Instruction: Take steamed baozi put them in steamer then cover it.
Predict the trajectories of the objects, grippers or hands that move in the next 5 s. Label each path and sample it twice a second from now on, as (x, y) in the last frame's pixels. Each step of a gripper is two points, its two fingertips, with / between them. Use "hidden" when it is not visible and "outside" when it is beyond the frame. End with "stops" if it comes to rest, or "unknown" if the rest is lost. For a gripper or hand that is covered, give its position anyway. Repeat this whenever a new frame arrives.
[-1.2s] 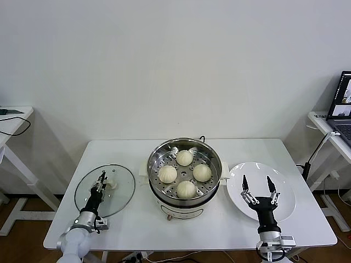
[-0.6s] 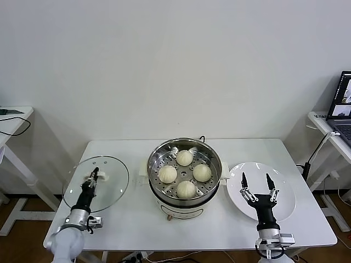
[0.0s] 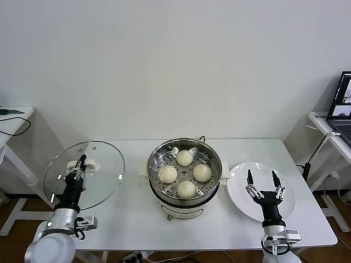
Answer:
glass lid with white handle: (84, 175) (118, 169) (148, 161) (162, 162) (173, 163) (183, 165) (185, 167) stops
robot's left gripper: (83, 154)/(84, 156) (117, 148)/(117, 150) (146, 137)/(147, 139) (169, 141)/(169, 144) (180, 142)/(181, 144) (185, 142)/(185, 144) (187, 144)/(187, 146) (187, 145)/(187, 147) stops
robot's right gripper: (275, 172)/(252, 170) (281, 173)/(257, 171) (281, 176)/(258, 173) (279, 177)/(256, 175) (277, 179)/(254, 177) (276, 180)/(253, 177) stops

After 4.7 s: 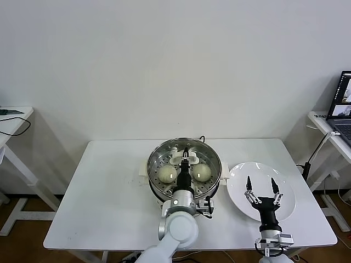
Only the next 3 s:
robot's left gripper: (186, 147)/(186, 149) (186, 148)/(186, 150) (187, 147)/(187, 157) (166, 144)/(171, 159) (115, 151)/(138, 163) (95, 165)/(122, 172) (91, 171)/(119, 176)
robot's right gripper: (274, 179)/(251, 177) (274, 179)/(251, 177) (272, 179)/(249, 177) (271, 178)/(248, 177) (271, 174)/(248, 173) stops

